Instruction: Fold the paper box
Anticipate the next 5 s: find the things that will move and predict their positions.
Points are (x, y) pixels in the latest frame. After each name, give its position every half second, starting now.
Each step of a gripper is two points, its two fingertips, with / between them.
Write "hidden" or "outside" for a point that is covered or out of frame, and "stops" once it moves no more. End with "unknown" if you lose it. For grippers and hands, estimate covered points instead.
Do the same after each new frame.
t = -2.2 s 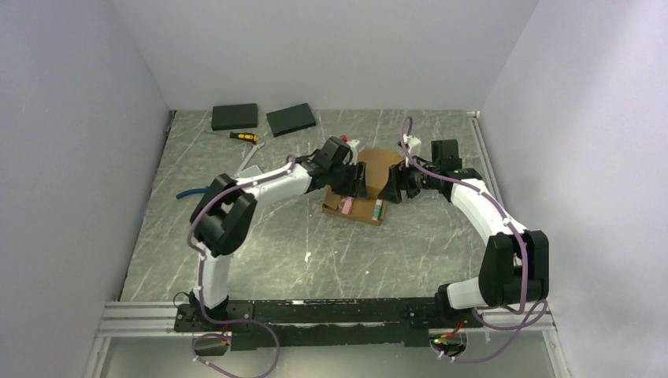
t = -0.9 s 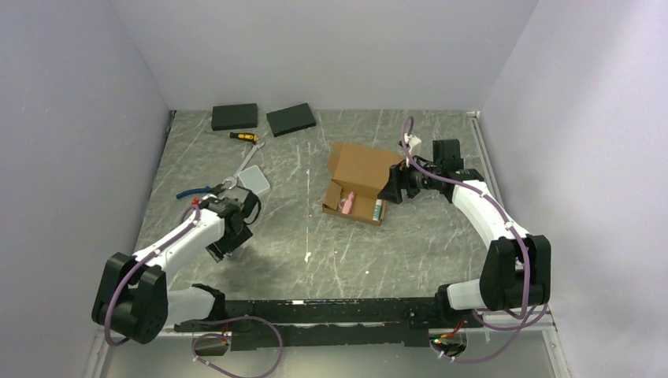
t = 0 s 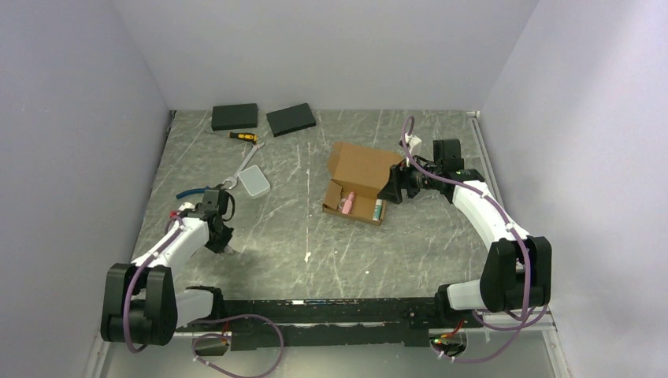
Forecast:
small red bottle with white cap: (227, 249) (247, 232) (290, 213) (335, 193) (359, 199) (368, 208) (371, 209) (366, 211) (358, 215) (350, 219) (345, 221)
pink bottle: (348, 203) (348, 203) (348, 203) (348, 203) (348, 203) (348, 203) (348, 203) (345, 205) (341, 208) (337, 211) (330, 213)
green and white glue stick: (377, 210) (377, 210) (377, 210) (377, 210) (377, 210) (377, 210) (377, 210) (373, 212) (368, 214) (362, 217) (362, 219)
robot's left gripper: (222, 247)/(223, 246) (244, 225)/(244, 225) (293, 218)/(293, 218) (338, 186)/(338, 186) (363, 198)/(366, 198) (343, 191)/(359, 195) (307, 193)/(323, 193) (321, 190)/(329, 190) (328, 192)/(328, 192) (322, 199)/(322, 199) (316, 201)/(316, 201)
robot's right gripper: (378, 195)/(391, 185) (378, 195)/(391, 185) (380, 196)/(392, 185) (387, 192)/(400, 183) (389, 191)/(403, 181) (392, 189)/(405, 180) (392, 190)/(404, 181) (391, 189)/(404, 180) (391, 189)/(404, 180) (389, 191)/(406, 186) (387, 188)/(402, 192)

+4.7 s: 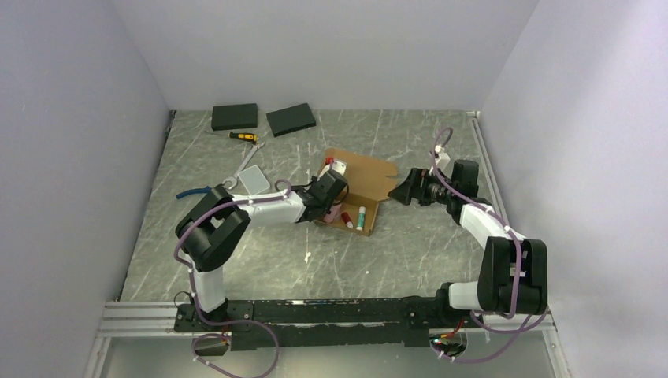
robot's left gripper: (319, 200)/(319, 200) (316, 202)/(316, 202) (317, 202)/(317, 202) (314, 203)/(317, 204) (312, 209)/(316, 209) (315, 208)/(315, 208) (308, 210)/(315, 212) (299, 206)/(314, 208) (283, 191)/(291, 189) (305, 183)/(311, 183) (312, 181)/(317, 183)
robot's right gripper: (389, 193)/(407, 192) (385, 187)/(398, 193) (381, 182)/(383, 183) (382, 176)/(383, 176) stops

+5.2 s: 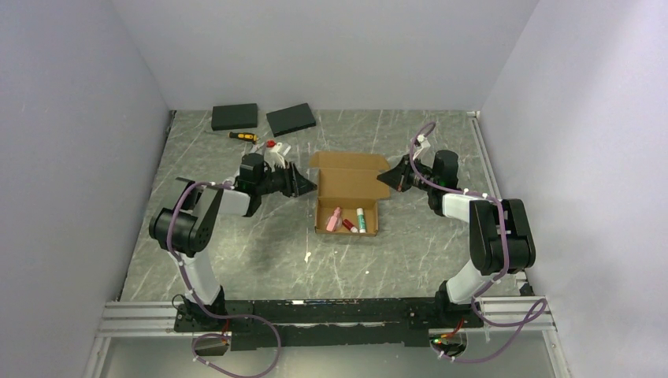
robot's right gripper: (378, 177)/(378, 176) (375, 178)/(376, 177) (375, 178)/(375, 178) (375, 179)/(376, 179) (384, 178)/(392, 169) (387, 178)/(388, 178) (371, 188)/(376, 184) (372, 186)/(373, 185) (386, 186)/(395, 175) (396, 169)/(406, 148) (383, 189)/(389, 167)

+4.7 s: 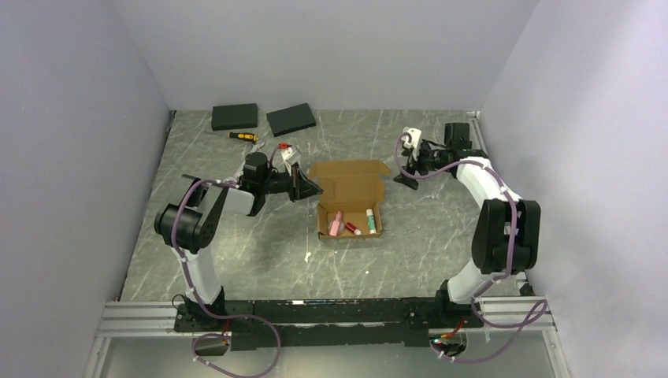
brown cardboard box: (350, 199) (350, 199) (350, 203) (351, 207) (353, 214) (353, 217) (353, 220) (353, 222) (353, 222) stops
robot's left gripper: (322, 191)/(322, 191) (323, 192)/(323, 192) (325, 194)/(325, 195) (324, 193)/(326, 196) (323, 201)/(325, 205) (321, 207)/(323, 211) (313, 211)/(317, 215) (301, 197)/(309, 202) (334, 212)/(340, 216) (331, 225)/(337, 227) (331, 224)/(337, 227)
robot's right gripper: (394, 179)/(402, 155) (376, 187)/(381, 167) (371, 197)/(372, 179) (375, 203)/(374, 185) (377, 208)/(376, 190) (380, 215)/(378, 197) (384, 219)/(381, 200) (387, 228)/(383, 208) (391, 240)/(384, 219) (392, 237)/(388, 216) (376, 228)/(376, 226)

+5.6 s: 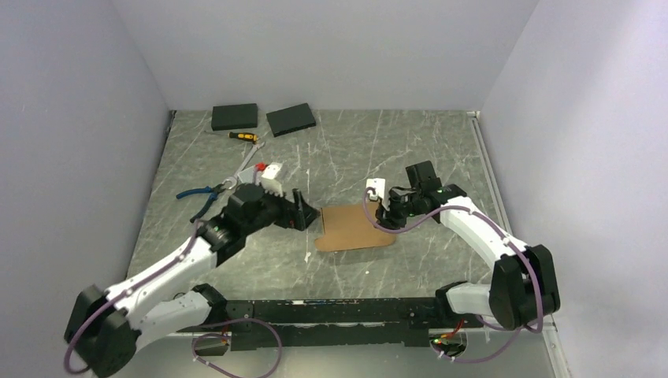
robot's left gripper: (296, 205)/(319, 211) (284, 224)/(305, 223) (288, 225)/(308, 222) (289, 226)/(308, 222) (290, 226)/(310, 223) (292, 225)/(310, 220) (295, 226)/(312, 220) (297, 229)/(313, 222) (305, 226)/(320, 218) (311, 223)/(326, 214) (312, 224)/(327, 213)
robot's right gripper: (375, 226)/(376, 215) (380, 207)/(388, 195) (380, 194)/(393, 188) (381, 193)/(394, 190) (386, 192)/(398, 190) (385, 197)/(397, 196) (385, 195)/(396, 194) (382, 196)/(393, 198) (379, 203)/(387, 205) (380, 208)/(386, 210) (381, 209)/(383, 210)

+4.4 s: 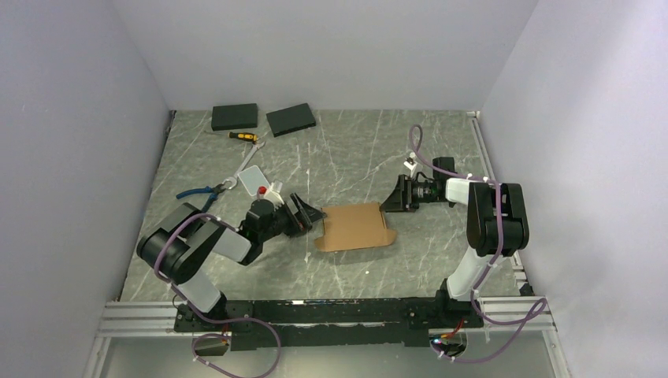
brown cardboard box: (355, 227) (355, 227) (357, 225) (356, 227) (355, 223) (353, 219) (352, 214) (354, 210) (356, 207) (355, 198) (352, 179)
robot's left gripper: (311, 223)/(326, 214) (311, 224)/(326, 213) (315, 227)/(329, 216) (325, 227)/(334, 218) (327, 225)/(333, 216) (329, 222)/(335, 211) (328, 223)/(332, 209) (331, 220)/(334, 206) (332, 217)/(336, 199) (319, 214)/(324, 193) (289, 205)/(300, 191)
robot's right gripper: (380, 208)/(386, 209) (381, 209)/(383, 210) (384, 209)/(386, 210) (384, 209)/(386, 210) (387, 199)/(396, 198) (370, 225)/(368, 191) (367, 245)/(360, 214) (361, 227)/(358, 199) (359, 217)/(358, 198) (360, 210)/(362, 194) (359, 186)/(365, 172)

